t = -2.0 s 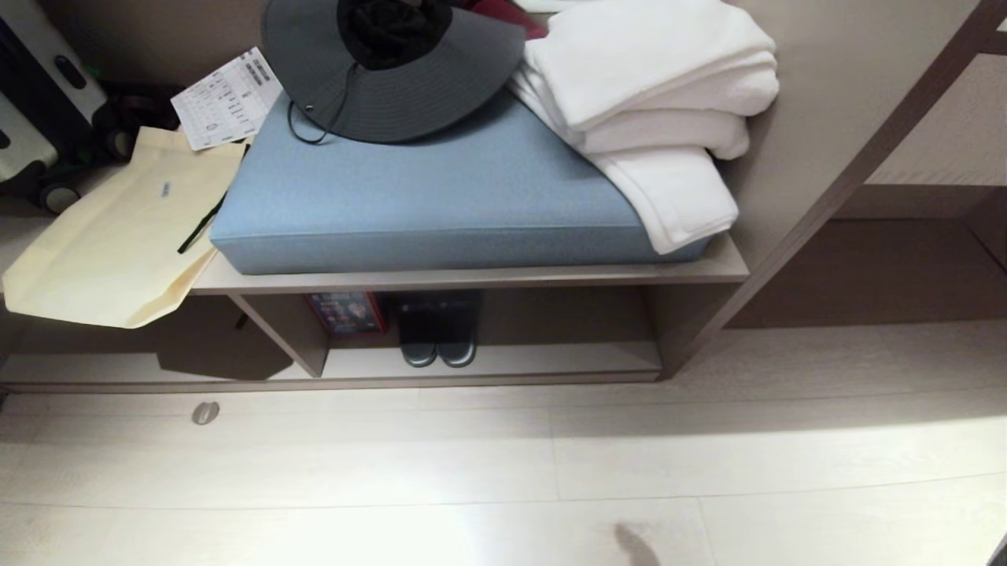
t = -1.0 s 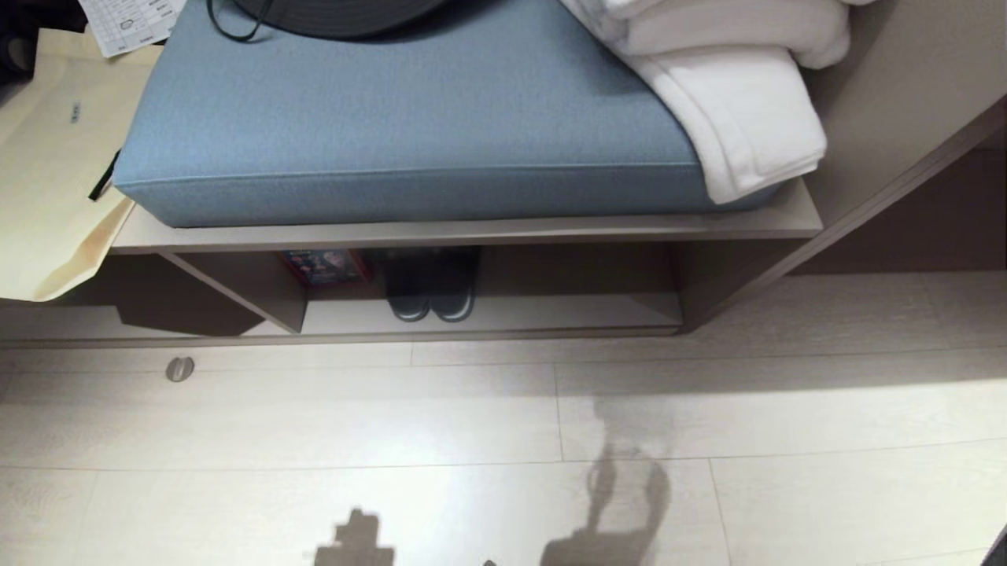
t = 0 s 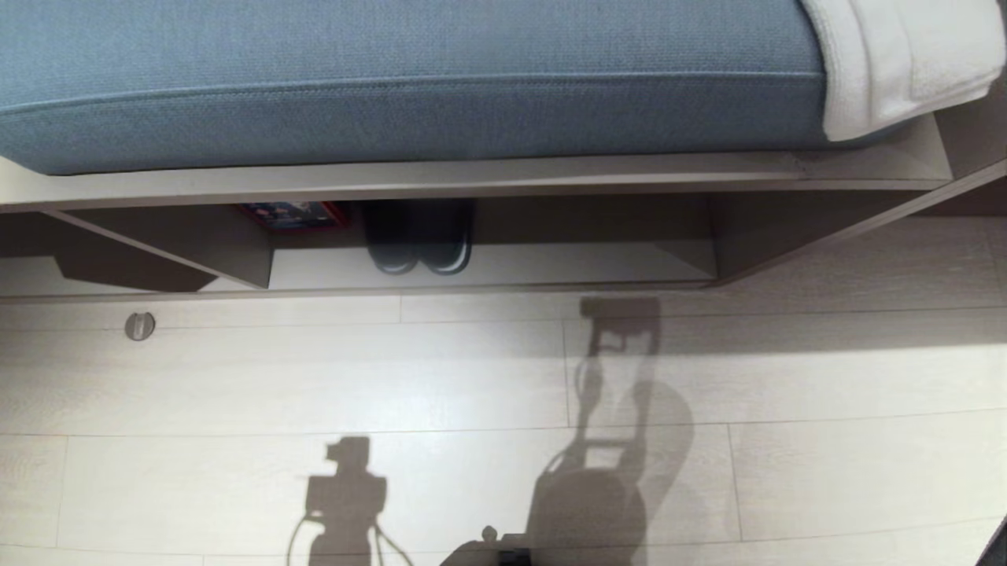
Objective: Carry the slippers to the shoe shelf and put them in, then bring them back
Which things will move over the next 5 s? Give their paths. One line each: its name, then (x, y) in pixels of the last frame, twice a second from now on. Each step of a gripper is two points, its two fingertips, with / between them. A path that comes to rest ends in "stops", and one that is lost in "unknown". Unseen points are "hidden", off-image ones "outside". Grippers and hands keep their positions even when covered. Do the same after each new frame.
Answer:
dark slipper with white tag: hidden hidden hidden hidden hidden (913, 450) (799, 349) (744, 247) (722, 181) (713, 201) (711, 186)
plain dark slipper: hidden hidden hidden hidden hidden (960, 437) (854, 353) (801, 255) (777, 189) (765, 203) (762, 184)
robot's right gripper: outside outside outside outside outside (925, 482)/(927, 480) (801, 337)/(803, 336) (762, 258)/(765, 257) (749, 190)/(751, 189) (728, 216)/(730, 215) (744, 179)/(746, 177)

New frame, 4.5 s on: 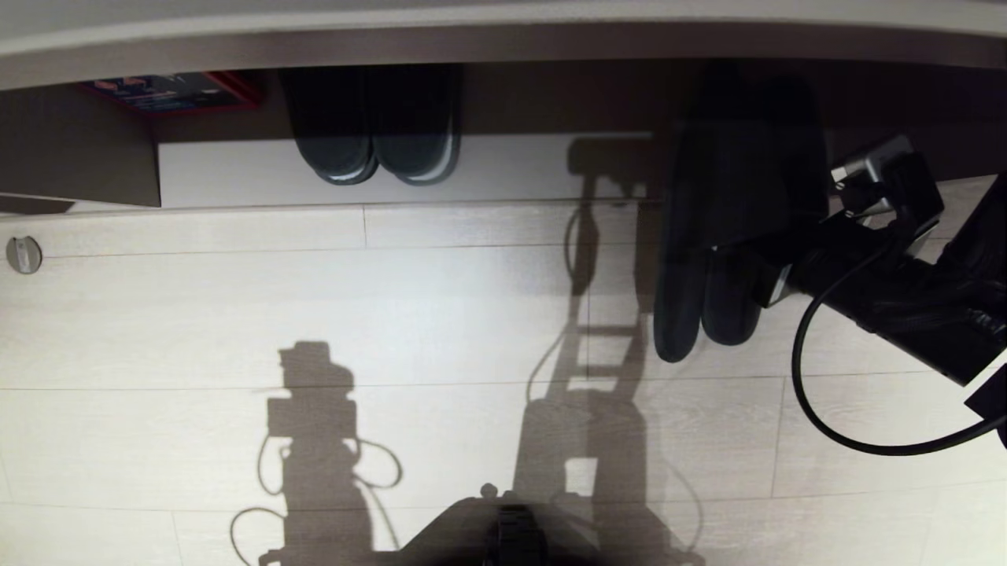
dark slipper with white tag: (713, 203) (711, 185) (710, 166) (705, 149) (654, 151) stops
plain dark slipper: (765, 204) (761, 183) (758, 162) (755, 141) (746, 140) stops
robot's right gripper: (730, 216)/(732, 215) (743, 176)/(745, 174) (737, 147)/(739, 145) (726, 135)/(728, 133) (699, 151)/(726, 127) (683, 167)/(736, 122) (698, 218)/(761, 160) (798, 273)/(851, 224) outside outside outside

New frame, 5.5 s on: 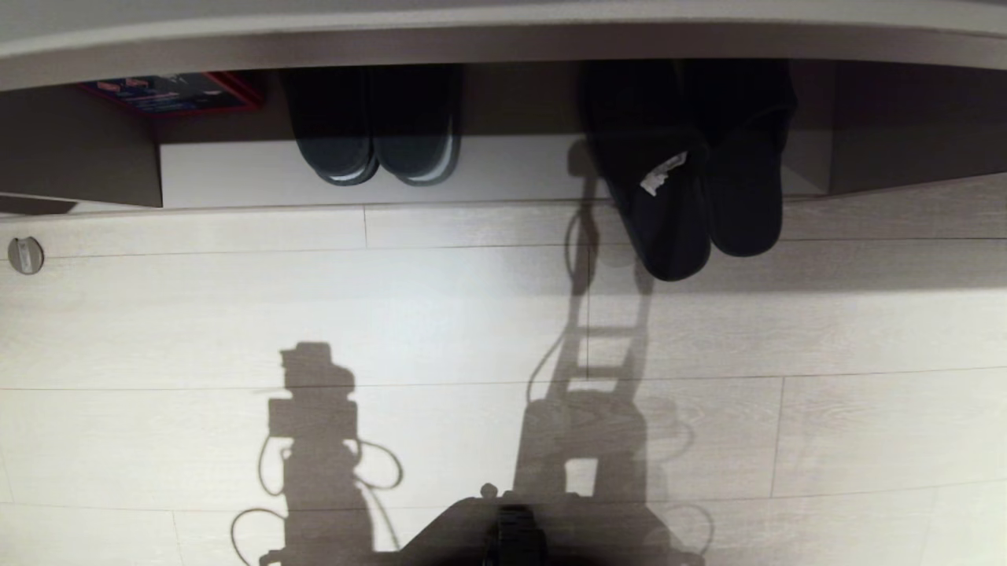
dark slipper with white tag: (647, 151) (647, 151) (647, 151) (647, 151) (647, 151) (647, 151) (646, 150) (643, 147) (636, 136) stops
robot's right gripper: outside outside outside (913, 306)/(930, 298) (748, 262)/(806, 233) (692, 197)/(770, 167) (670, 156)/(753, 128) (651, 127)/(735, 103) (638, 113)/(721, 93) (635, 116)/(716, 97) (662, 107)/(690, 100)

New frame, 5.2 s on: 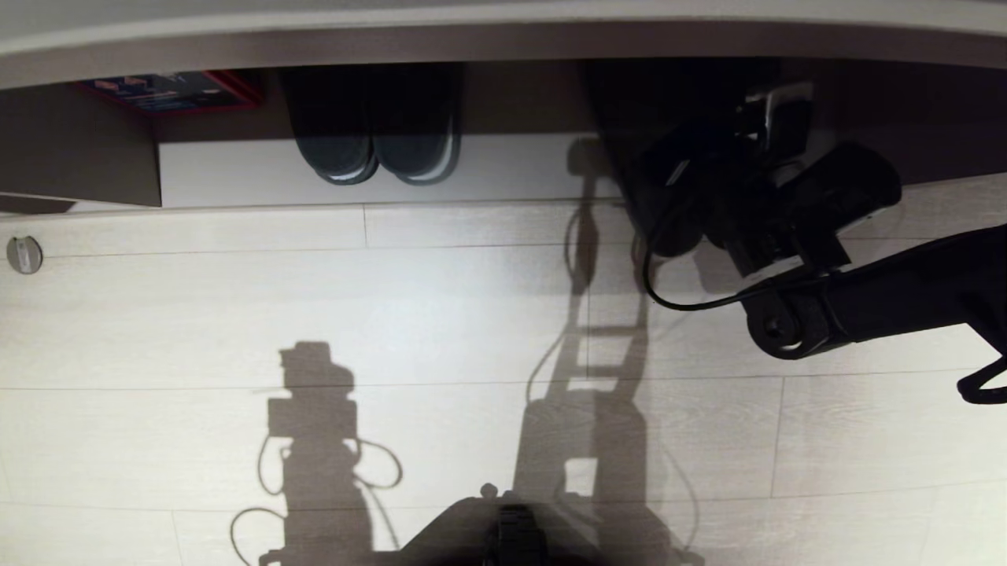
dark slipper with white tag: (642, 129) (679, 182) (715, 235) (838, 315) (958, 377) (998, 409) (975, 483) (940, 533) stops
plain dark slipper: (732, 127) (781, 173) (830, 218) (928, 258) hidden hidden (1004, 495) (1001, 509) (1000, 519) stops
robot's right gripper: (680, 100)/(683, 99) (699, 111)/(703, 111) (728, 191)/(731, 190) (852, 259)/(856, 257) outside outside outside outside outside stops

